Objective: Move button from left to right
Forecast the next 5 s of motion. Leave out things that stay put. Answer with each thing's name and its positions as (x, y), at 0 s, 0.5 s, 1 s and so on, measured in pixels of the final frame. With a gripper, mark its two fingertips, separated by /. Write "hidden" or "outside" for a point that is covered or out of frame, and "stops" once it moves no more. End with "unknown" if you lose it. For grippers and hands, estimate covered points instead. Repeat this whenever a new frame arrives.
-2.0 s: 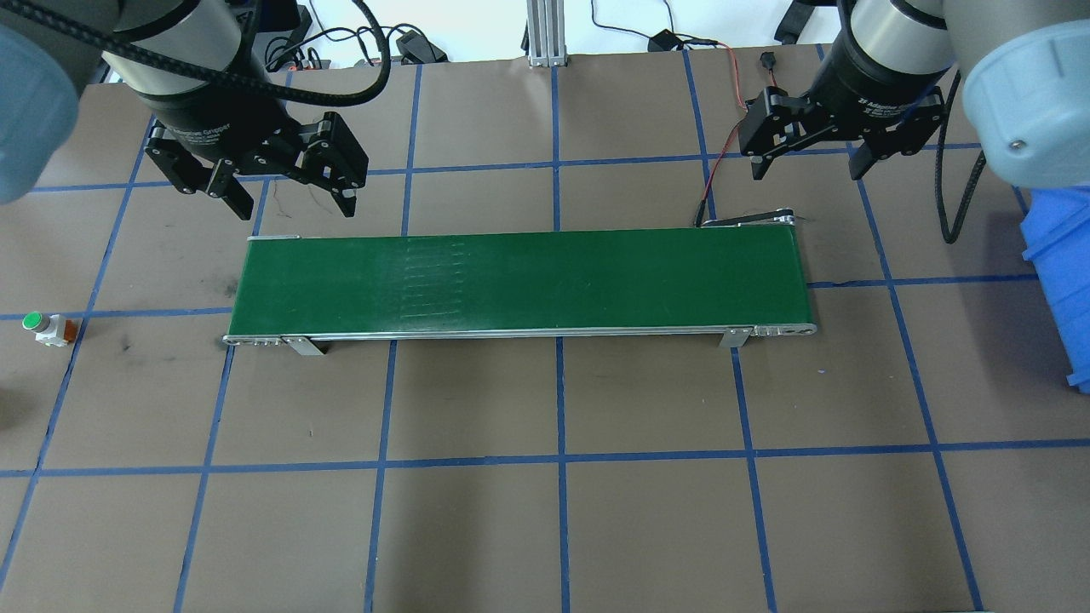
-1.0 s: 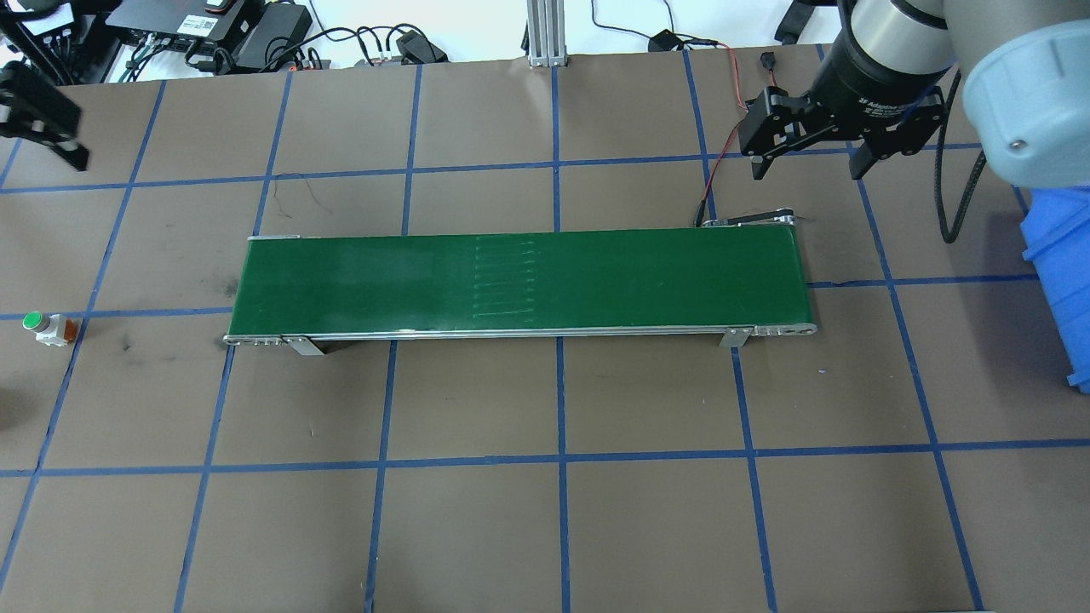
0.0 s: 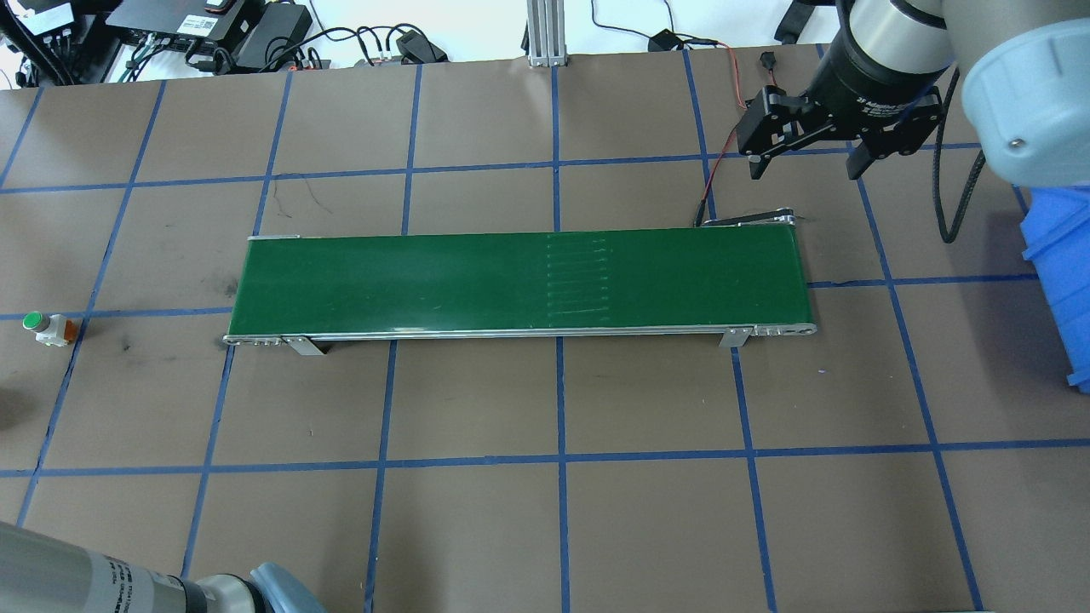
left gripper: outside outside (0, 294)/(24, 280) (3, 317)/(64, 305) (16, 326)/(78, 314) (23, 333)/(81, 324) (43, 341)/(60, 321) (47, 339)/(59, 318) (43, 330)/(76, 324) (32, 325)/(83, 319) (34, 316)/(92, 312)

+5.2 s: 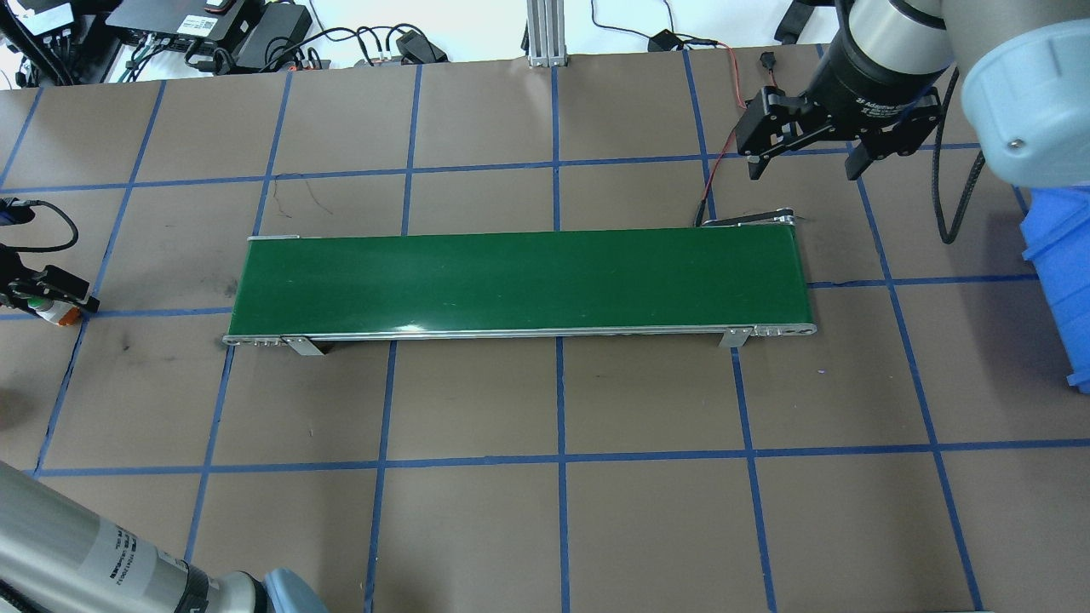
green-capped push button: (54, 308) (56, 309) (56, 310) (56, 310) (56, 310) (56, 310) (56, 310) (56, 310) (55, 309) (41, 301) (20, 272)
left gripper: (36, 313)/(95, 310) (40, 314)/(98, 316) (43, 318)/(94, 320) (39, 313)/(92, 315) (40, 310)/(89, 314) (48, 313)/(86, 318) (52, 316)/(82, 318) (56, 320)/(80, 315) (55, 320)/(78, 314) (41, 313)/(65, 306) (19, 283)/(45, 276)

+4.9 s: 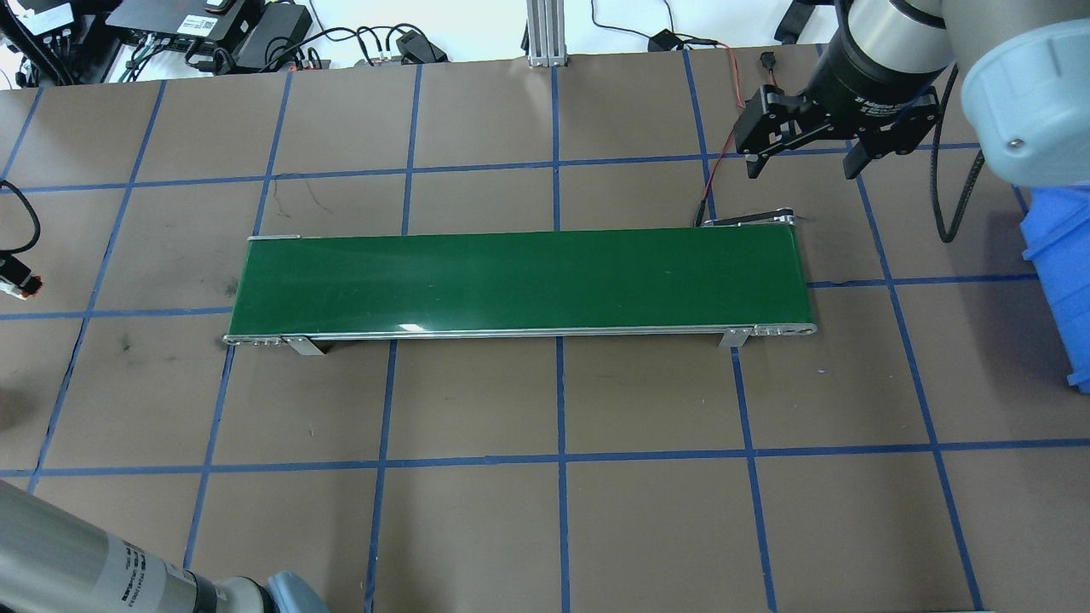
green-capped push button: (15, 281) (43, 236) (152, 223) (220, 231) (287, 253) (298, 268) (300, 271) (305, 273) (326, 274) (362, 273) (400, 271)
left gripper: (15, 293)/(39, 284) (36, 242)/(70, 240) (144, 234)/(179, 225) (219, 255)/(240, 229) (287, 272)/(297, 243) (300, 286)/(307, 257) (301, 290)/(308, 261) (301, 293)/(308, 259) (297, 298)/(311, 251) (289, 302)/(317, 243) (266, 274)/(315, 219)
right gripper: (753, 175)/(848, 175) (753, 175)/(848, 175) (753, 175)/(848, 175) (753, 175)/(848, 175) (753, 176)/(848, 176) (751, 177)/(848, 177) (751, 177)/(848, 177) (753, 178)/(851, 178) (754, 179)/(851, 179) (754, 180)/(850, 180) (733, 221)/(818, 222)

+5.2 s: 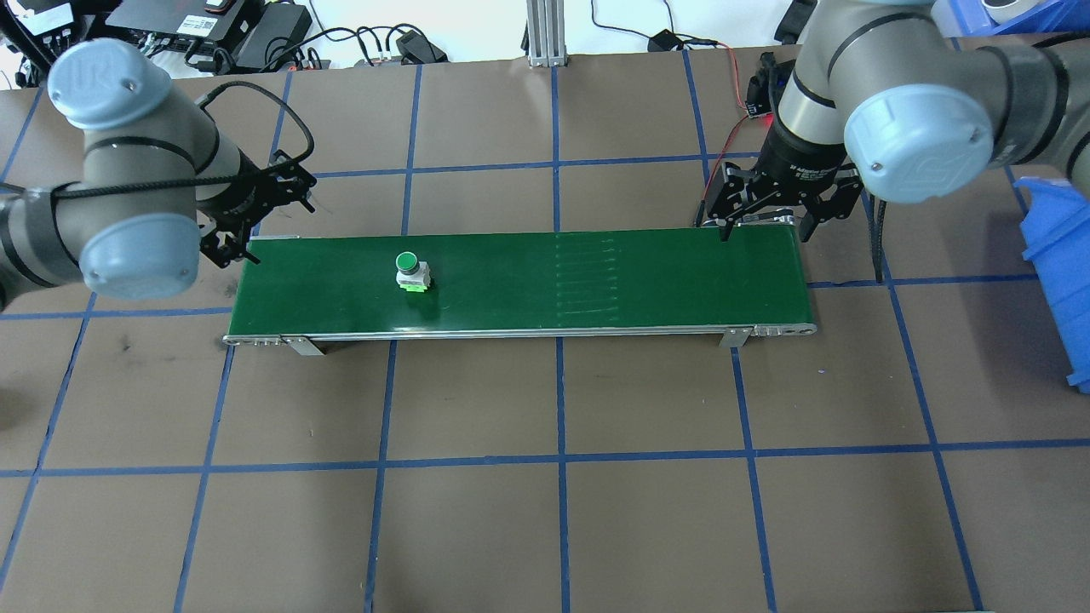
green-capped push button: (412, 271) (451, 270) (490, 269) (531, 268) (574, 267) (614, 266) (657, 265) (699, 264) (741, 256) (820, 229) (962, 216)
left gripper: (257, 261)/(313, 209) (201, 169)/(289, 121) (188, 106)/(302, 71) (198, 109)/(316, 91) (206, 131)/(320, 123) stops
right gripper: (724, 238)/(804, 240) (706, 252)/(781, 256) (691, 248)/(759, 261) (687, 245)/(752, 263) (687, 245)/(752, 264) (672, 241)/(737, 260) (657, 243)/(724, 259) (677, 262)/(741, 270) (717, 267)/(762, 269) (802, 244)/(837, 241) (947, 228)/(974, 230)

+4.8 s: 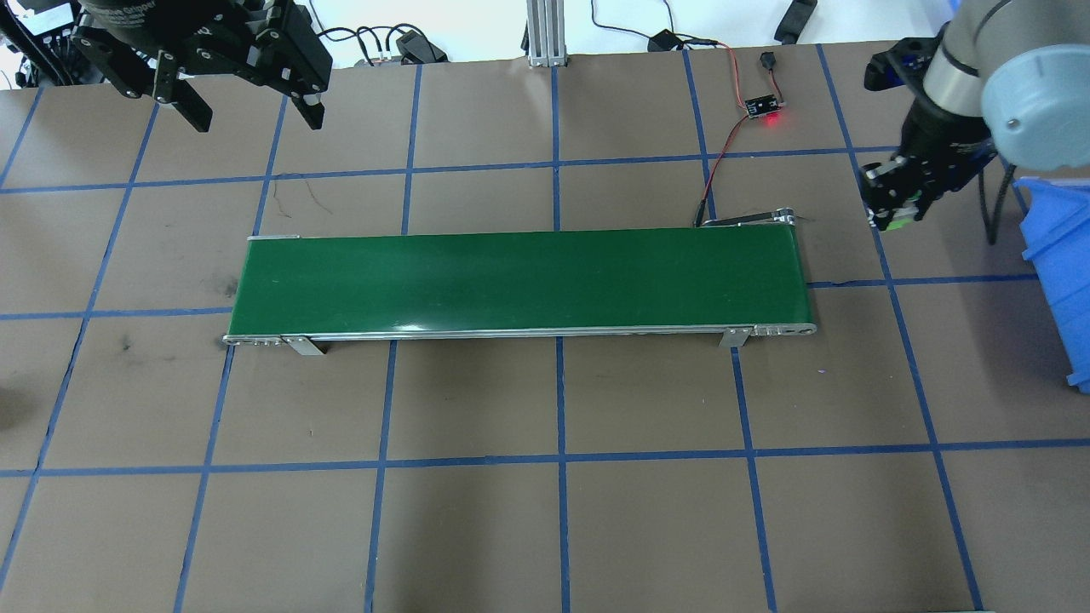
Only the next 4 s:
green-capped push button: (898, 209) (1007, 221) hidden hidden hidden hidden hidden hidden hidden
right gripper: (881, 226)/(916, 218) (993, 230)/(1013, 238) outside outside outside outside outside (887, 180)/(988, 155) (818, 162)/(918, 134)

